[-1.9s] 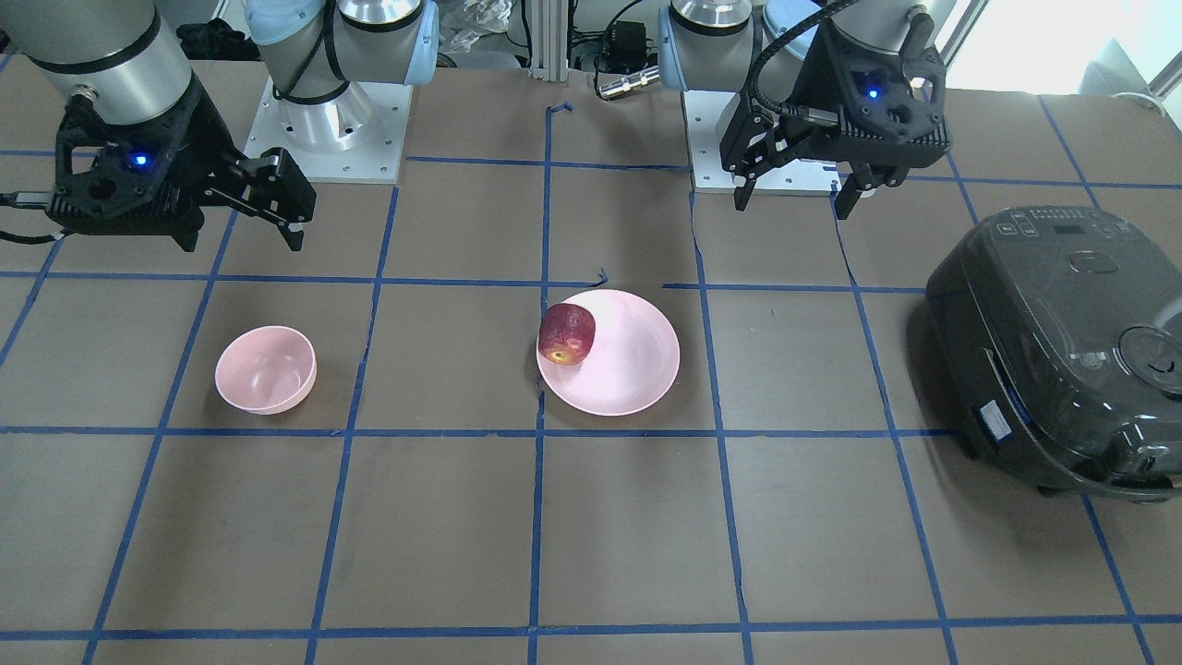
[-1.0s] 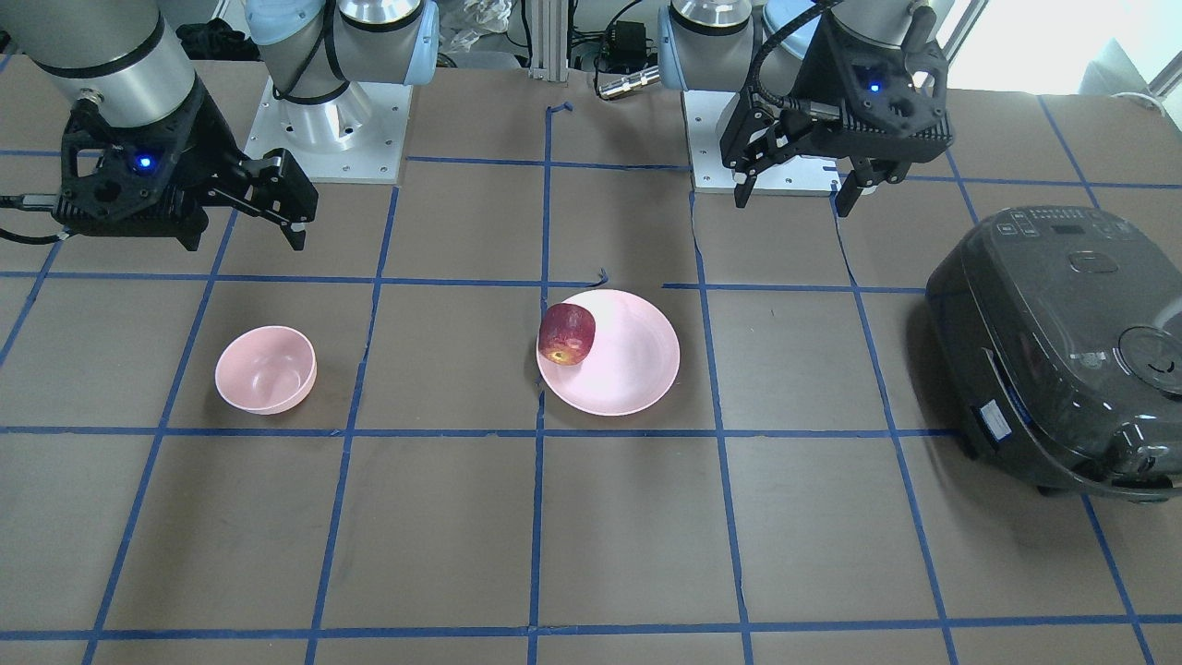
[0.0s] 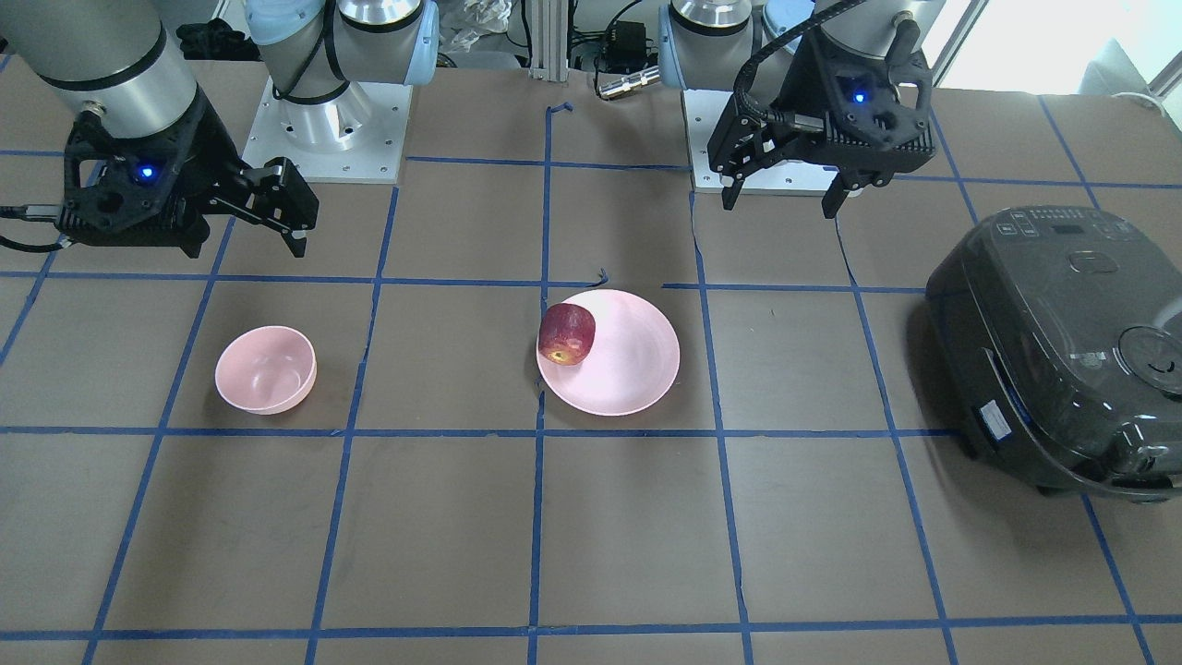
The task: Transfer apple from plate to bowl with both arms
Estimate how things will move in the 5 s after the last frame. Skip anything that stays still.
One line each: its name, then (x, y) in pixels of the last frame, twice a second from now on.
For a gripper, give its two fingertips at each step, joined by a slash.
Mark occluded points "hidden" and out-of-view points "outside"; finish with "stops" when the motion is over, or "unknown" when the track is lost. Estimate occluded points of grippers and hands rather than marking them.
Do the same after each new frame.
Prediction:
red apple: (567, 334) (567, 334) (567, 334) (567, 335) (567, 338) (576, 347) (587, 358) (597, 368) (605, 368) (612, 369) (572, 360)
small pink bowl: (266, 369) (266, 369) (266, 369) (266, 369) (266, 369) (281, 368) (298, 367) (319, 365) (371, 362) (422, 358) (441, 357)
robot's left gripper: (822, 210)/(731, 203) (815, 205)/(726, 200) (716, 255)/(631, 252) (606, 304)/(534, 300) (590, 324)/(526, 319) (595, 340)/(536, 336) (585, 351)/(531, 347) (627, 366)/(568, 364) (661, 367)/(599, 365) (655, 365)/(594, 363) (617, 350)/(557, 357)
robot's right gripper: (299, 250)/(203, 250) (296, 251)/(200, 251) (255, 284)/(162, 284) (232, 338)/(152, 339) (260, 381)/(190, 383) (266, 386)/(214, 388) (238, 376)/(234, 377) (287, 370)/(284, 370) (390, 363)/(387, 363) (405, 360)/(402, 360) (409, 364)/(375, 366)

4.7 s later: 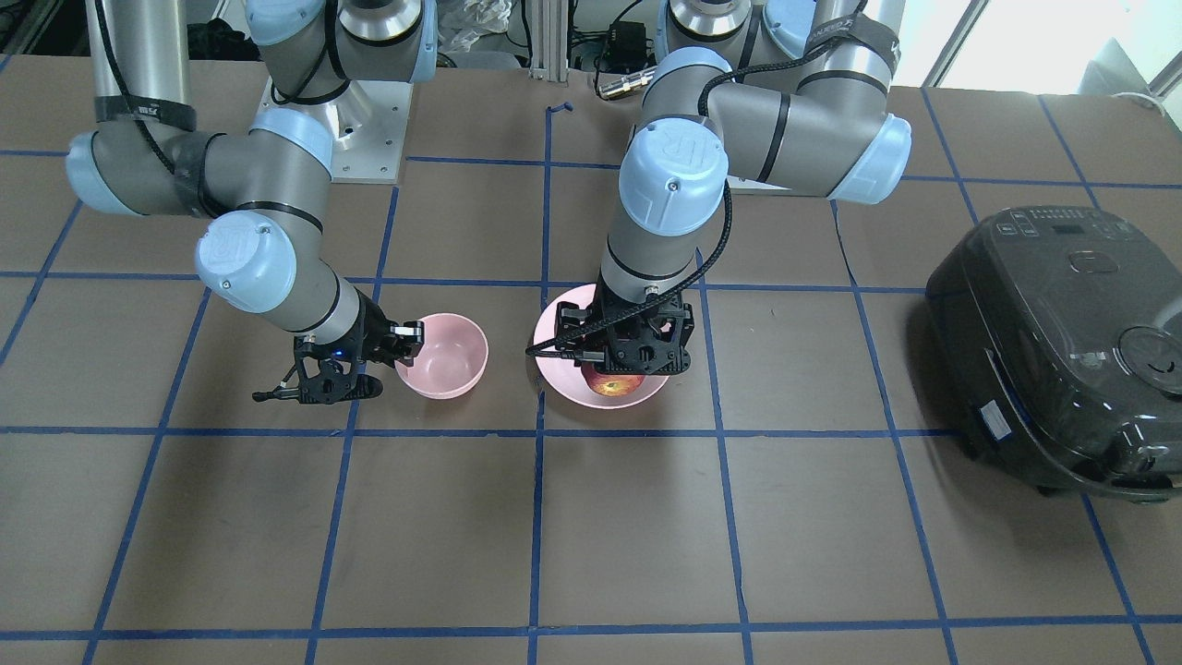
red apple: (615, 369) (546, 354) (476, 338) (449, 340) (451, 347) stops
robot's left gripper: (644, 361)/(582, 361) (593, 341)/(534, 352) (503, 324)/(445, 335) (473, 333)/(417, 343) (475, 339)/(413, 350) (486, 345)/(415, 352) (581, 326)/(501, 318) (665, 265)/(575, 250) (768, 222)/(675, 215) (804, 221)/(712, 215) (805, 218)/(713, 211)
robot's right gripper: (408, 358)/(400, 359) (388, 372)/(336, 375) (298, 360)/(219, 356) (265, 352)/(182, 344) (248, 352)/(165, 342) (237, 344)/(151, 333) (217, 310)/(123, 298) (277, 260)/(178, 247) (302, 259)/(207, 244) (303, 255)/(208, 242) (306, 249)/(209, 242)

